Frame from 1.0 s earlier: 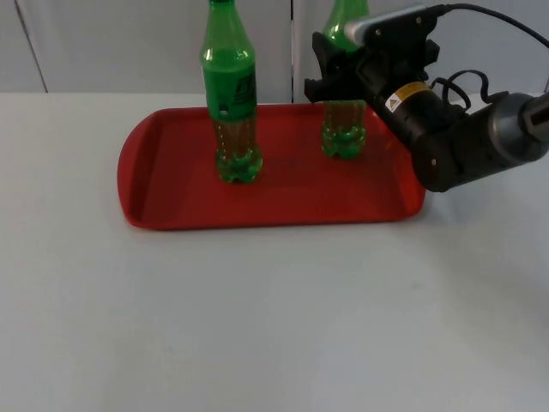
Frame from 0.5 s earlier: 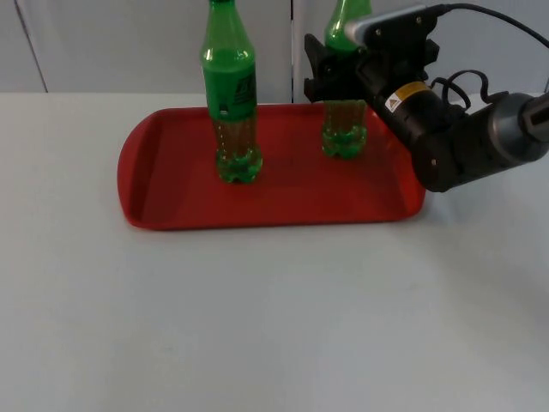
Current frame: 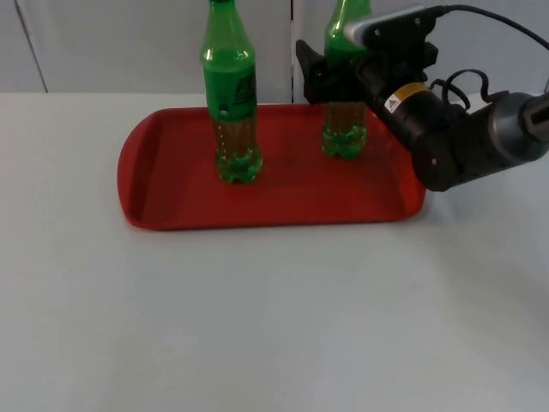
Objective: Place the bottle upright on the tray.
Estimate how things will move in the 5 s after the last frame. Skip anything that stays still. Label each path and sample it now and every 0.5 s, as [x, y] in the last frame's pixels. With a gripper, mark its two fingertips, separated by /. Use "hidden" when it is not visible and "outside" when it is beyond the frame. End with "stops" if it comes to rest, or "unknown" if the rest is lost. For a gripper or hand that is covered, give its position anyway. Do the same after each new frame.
robot's right gripper: [308, 46]/[366, 29] [311, 51]/[368, 37] [325, 78]/[384, 61] [361, 73]/[425, 56] [372, 74]/[440, 53] [359, 70]/[431, 42] [429, 107]/[506, 78] outside outside outside outside

